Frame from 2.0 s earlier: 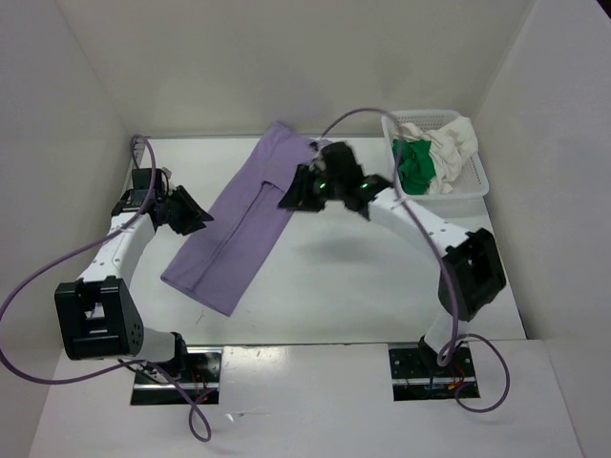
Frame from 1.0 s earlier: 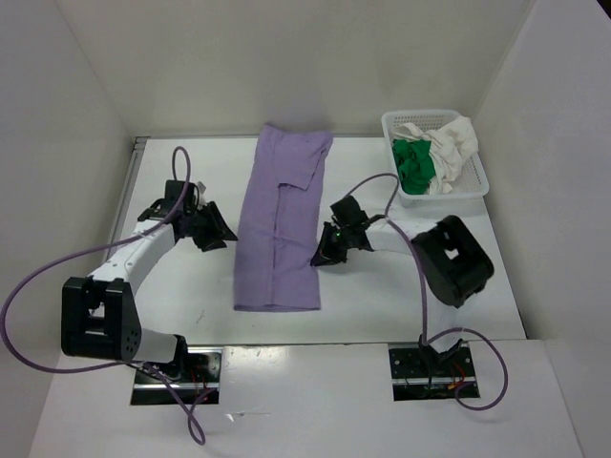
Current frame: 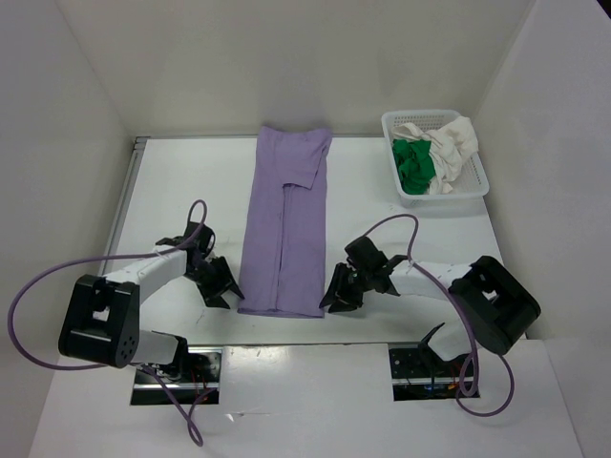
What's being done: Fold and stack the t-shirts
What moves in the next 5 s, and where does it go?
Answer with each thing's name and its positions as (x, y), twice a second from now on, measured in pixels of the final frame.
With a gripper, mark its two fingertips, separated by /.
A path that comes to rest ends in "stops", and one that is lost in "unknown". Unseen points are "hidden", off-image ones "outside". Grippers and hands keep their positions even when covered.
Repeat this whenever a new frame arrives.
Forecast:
purple t-shirt: (286, 223) (286, 223) (291, 232) (293, 206) (294, 199) (294, 199) (294, 199) (294, 199) (294, 201) (297, 233) (301, 217)
robot's left gripper: (230, 307)/(243, 297) (241, 305)/(242, 305) (244, 300)/(244, 300) (252, 218)/(252, 218) (254, 204)/(256, 202) (259, 211)/(266, 205) (245, 248)/(254, 239) (247, 255)/(254, 248) (251, 252)/(251, 252) (240, 268)/(240, 268) (259, 184)/(259, 184)
robot's right gripper: (320, 306)/(328, 310) (321, 313)/(321, 313) (327, 302)/(327, 302) (337, 224)/(337, 224) (333, 207)/(333, 207) (320, 195)/(320, 195) (324, 253)/(334, 257) (323, 256)/(332, 260) (327, 257)/(327, 257) (326, 289)/(326, 289) (340, 195)/(340, 195)

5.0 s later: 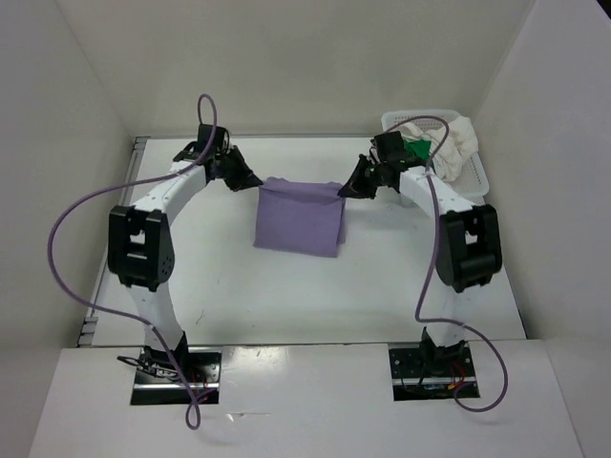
purple t-shirt: (301, 217) (301, 209) (302, 207) (303, 207) (241, 194) (165, 191) stops
green t-shirt: (414, 165) (414, 165) (414, 165) (414, 165) (414, 165) (414, 165) (414, 165) (414, 165) (414, 164) (413, 139) (282, 213)
robot's left gripper: (261, 183)/(261, 183) (257, 172)/(266, 162) (258, 204)/(274, 193) (271, 202)/(273, 200) (196, 189)/(196, 189) (159, 209)/(168, 184) (180, 186)/(182, 183) (273, 220)/(280, 215) (275, 229)/(284, 224) (270, 207)/(279, 200) (220, 199)/(227, 187)
robot's right gripper: (340, 194)/(340, 194) (331, 177)/(341, 183) (324, 204)/(324, 204) (327, 204)/(336, 208) (327, 217)/(336, 222) (329, 219)/(334, 222) (373, 168)/(373, 168) (406, 160)/(419, 170) (404, 167)/(404, 167) (416, 47)/(416, 47) (318, 72)/(318, 72)

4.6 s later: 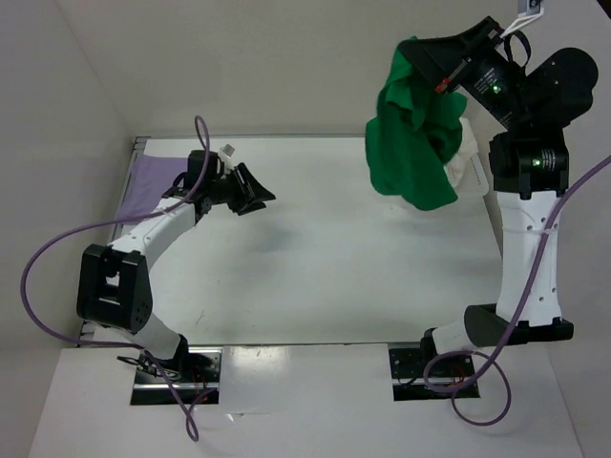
green t-shirt: (412, 134) (251, 232) (295, 221) (336, 202) (296, 208) (287, 248) (287, 248) (288, 245) (285, 238) (267, 233) (274, 226)
robot's left gripper: (266, 204)/(274, 197) (210, 198)/(216, 186) (198, 198)/(205, 185) (255, 233)/(265, 223) (223, 212)/(231, 198) (212, 250)/(222, 238) (222, 306)/(231, 296) (235, 302)/(238, 298) (192, 215)/(192, 215) (189, 228)/(189, 228) (193, 199)/(193, 199)
robot's right gripper: (402, 42)/(402, 42) (310, 89)/(310, 89) (322, 162)/(322, 162) (328, 195)/(328, 195) (325, 190)/(325, 190) (338, 261)/(341, 263) (337, 251)/(345, 256) (336, 249)/(344, 254) (346, 250)/(358, 259) (311, 247)/(324, 257) (321, 184)/(321, 184)

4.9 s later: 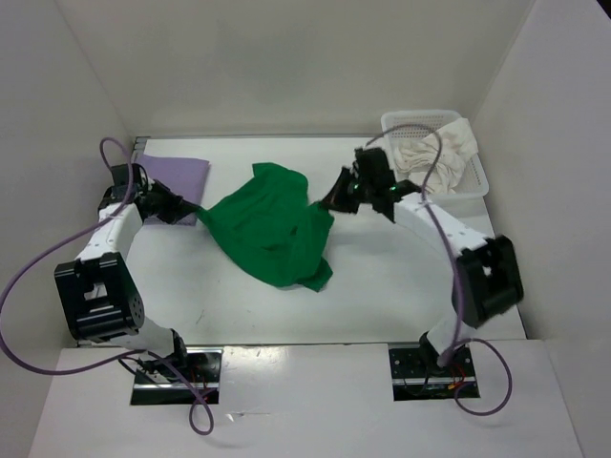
green t-shirt: (272, 227) (284, 217) (276, 213) (285, 242) (290, 231) (290, 226) (290, 226) (290, 226) (296, 224) (290, 146) (275, 185)
robot's left gripper: (196, 207)/(196, 207) (178, 187)/(178, 187) (179, 187)/(179, 187) (177, 185)/(177, 185) (182, 200)/(182, 200) (193, 209)/(193, 209) (199, 216)/(199, 216) (199, 215)/(199, 215) (204, 189)/(204, 189) (106, 53)/(106, 53) (144, 112)/(144, 112)
robot's right gripper: (319, 206)/(319, 206) (353, 178)/(353, 178) (329, 205)/(329, 205) (339, 202)/(339, 202) (336, 166)/(346, 172) (346, 275)/(349, 276) (346, 273)/(355, 278) (348, 271)/(348, 271) (351, 211)/(351, 211) (435, 51)/(435, 51) (390, 57)/(390, 57)

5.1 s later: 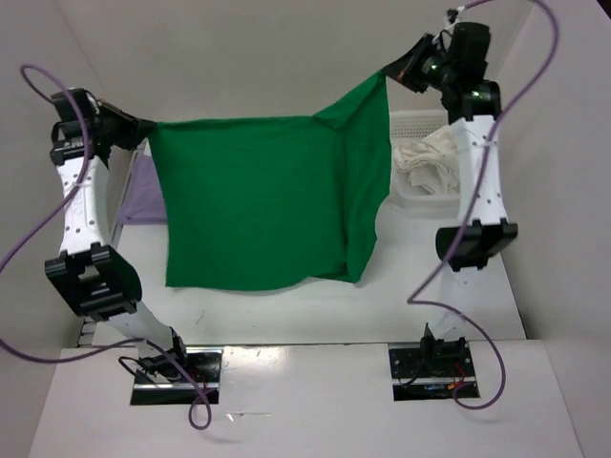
green t-shirt: (273, 193) (279, 136) (282, 167) (286, 195) (287, 195) (286, 186) (285, 183) (285, 183) (285, 183) (287, 184) (290, 190)
robot's left gripper: (154, 122)/(154, 122) (132, 43)/(132, 43) (158, 138)/(158, 138) (184, 247)/(184, 247) (182, 224)/(182, 224) (184, 203)/(184, 203) (180, 209)/(185, 196) (192, 228)/(196, 220) (200, 232)/(203, 225) (202, 220)/(202, 220) (198, 216)/(198, 216)
robot's right gripper: (384, 68)/(384, 68) (423, 12)/(423, 12) (402, 131)/(402, 131) (388, 245)/(388, 245) (379, 221)/(379, 221) (375, 170)/(375, 170) (358, 158)/(362, 161) (369, 207)/(370, 208) (364, 210)/(375, 219) (370, 215)/(370, 215) (379, 221)/(379, 221)

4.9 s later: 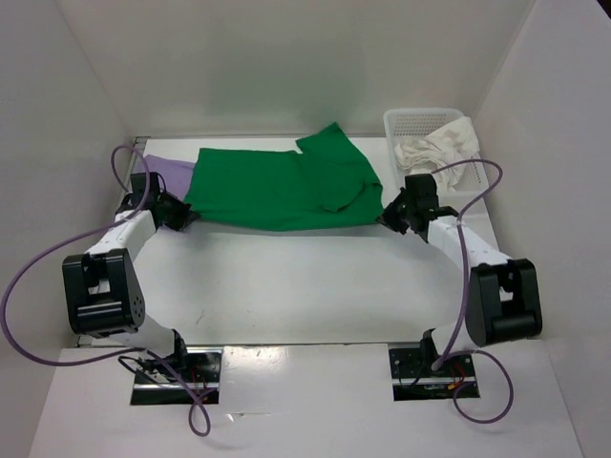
green t-shirt: (289, 185) (297, 223) (303, 239) (303, 239) (303, 239) (303, 239) (303, 239) (303, 239) (302, 242) (304, 250) (305, 251)
robot's left gripper: (198, 215)/(198, 215) (208, 270)/(208, 270) (194, 264)/(204, 250) (237, 253)/(237, 253) (238, 260)/(238, 260) (236, 261)/(236, 260) (236, 251)/(236, 251) (247, 255)/(247, 255) (251, 285)/(251, 285) (242, 292)/(246, 290) (212, 209)/(215, 207)
robot's right gripper: (378, 219)/(378, 219) (388, 257)/(388, 257) (390, 256)/(392, 258) (352, 262)/(361, 267) (352, 261)/(359, 266) (354, 269)/(355, 269) (331, 230)/(336, 234) (334, 253)/(334, 253) (330, 286)/(330, 286) (332, 296)/(332, 297) (317, 250)/(317, 250)

